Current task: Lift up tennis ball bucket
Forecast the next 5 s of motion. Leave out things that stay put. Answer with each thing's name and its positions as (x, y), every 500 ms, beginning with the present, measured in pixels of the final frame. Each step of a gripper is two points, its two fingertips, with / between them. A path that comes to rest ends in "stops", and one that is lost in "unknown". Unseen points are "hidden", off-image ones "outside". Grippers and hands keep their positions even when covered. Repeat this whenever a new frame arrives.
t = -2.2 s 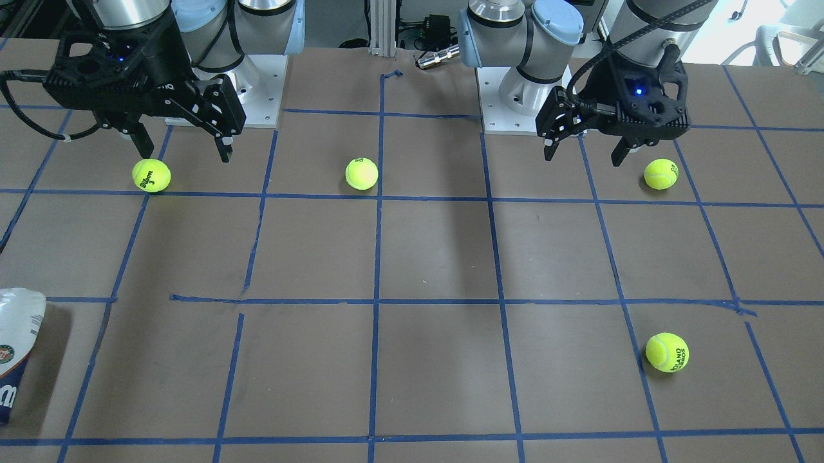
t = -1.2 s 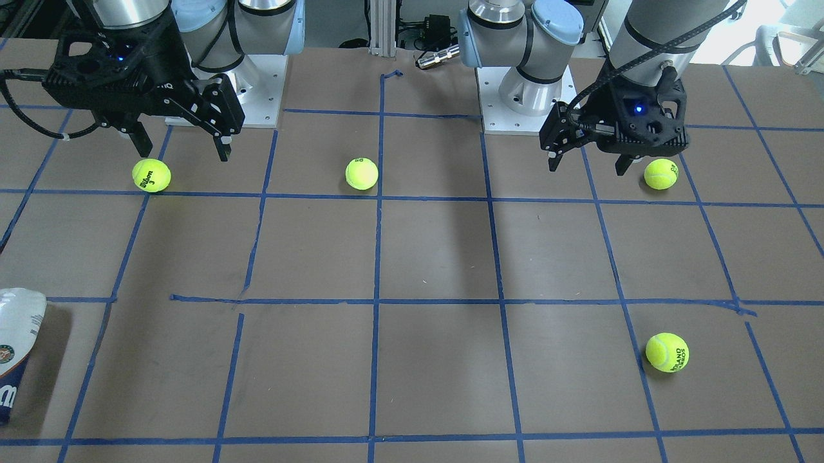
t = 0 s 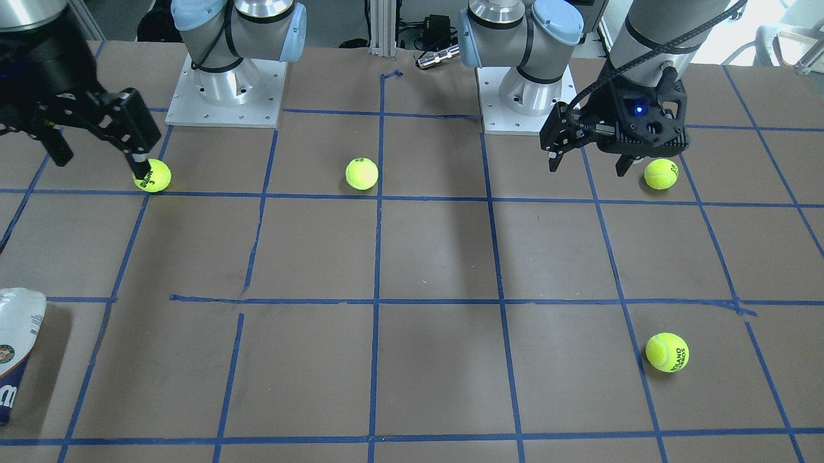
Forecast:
white and blue tennis ball can: (5, 355) (5, 355) (5, 355) (5, 355) (5, 355) (5, 355) (5, 355) (20, 360) (36, 366) (118, 368) (231, 369)
robot's left gripper: (614, 172)/(554, 169) (615, 172)/(554, 169) (613, 173)/(553, 169) (614, 173)/(553, 170) (614, 174)/(553, 171) (615, 177)/(554, 173) (617, 178)/(556, 175) (621, 178)/(558, 175) (636, 181)/(575, 180) (676, 183)/(616, 187) (680, 182)/(621, 187)
robot's right gripper: (146, 179)/(74, 167) (35, 231)/outside (11, 300)/outside (18, 342)/outside (34, 352)/outside (39, 357)/outside (40, 357)/outside (34, 357)/outside (52, 359)/(5, 367) (157, 367)/(114, 390) (253, 368)/(228, 403)

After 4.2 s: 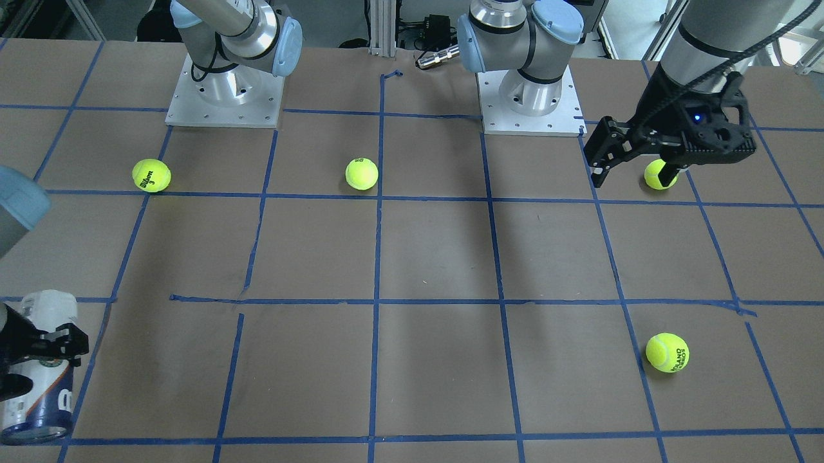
white and blue tennis ball can: (41, 368) (154, 369) (267, 370) (361, 369) (392, 365) (422, 360) (441, 360) (445, 367) stops
robot's left gripper: (656, 182)/(595, 184) (678, 183)/(619, 188) (682, 182)/(622, 186) (681, 181)/(622, 186) (682, 182)/(623, 187) (681, 181)/(622, 186) (680, 181)/(622, 186) (680, 181)/(621, 186) (674, 191)/(616, 195) (630, 231)/(579, 227) (574, 294)/(533, 285)
robot's right gripper: (76, 362)/(28, 374) (195, 366)/(158, 394) (283, 367)/(265, 402) (372, 358)/(372, 392) (411, 356)/(415, 381) (435, 350)/(440, 374) (439, 340)/(449, 385) (439, 340)/(450, 387) (391, 328)/(392, 382) (280, 278)/(243, 333) (271, 220)/(200, 251)

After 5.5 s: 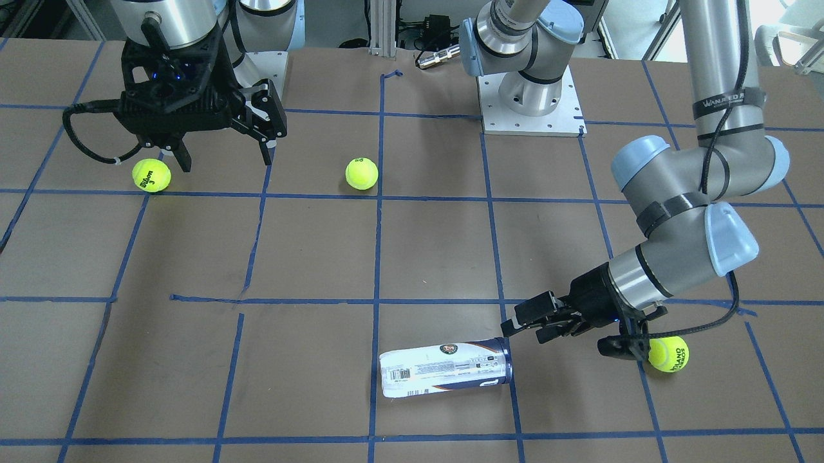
white and blue tennis ball can: (445, 368) (444, 369) (442, 370) (443, 377) (457, 391) (482, 394) (484, 366) (478, 350) stops
robot's left gripper: (536, 337)/(504, 331) (511, 353)/(484, 349) (495, 354)/(467, 349) (482, 362)/(472, 362) (490, 384)/(490, 384) (488, 380)/(488, 380) (478, 343)/(478, 343) (473, 326)/(473, 326) (464, 327)/(464, 327) (460, 328)/(460, 328) (474, 331)/(447, 322)
robot's right gripper: (268, 165)/(196, 172) (258, 148)/(186, 145) (245, 136)/(173, 131) (249, 139)/(178, 138) (246, 140)/(175, 140) (241, 141)/(170, 139) stops

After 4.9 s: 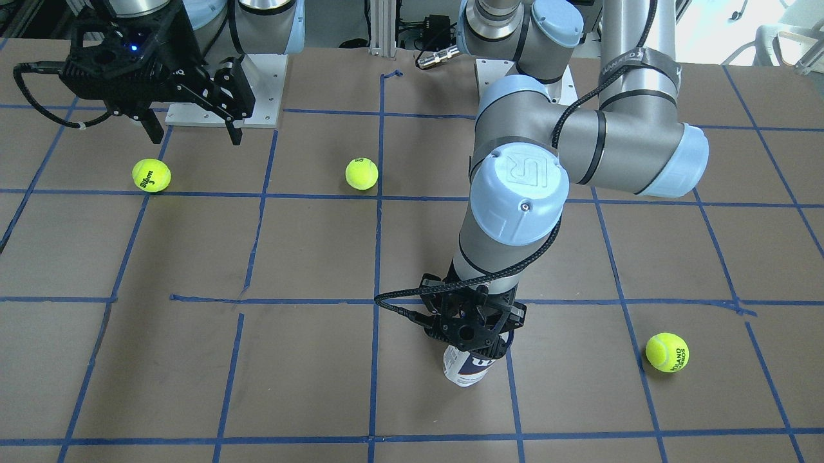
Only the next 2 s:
robot's left gripper: (469, 330)/(451, 324) (490, 325)/(439, 309) (555, 283)/(484, 267) (636, 246)/(566, 238) (622, 219)/(558, 212)

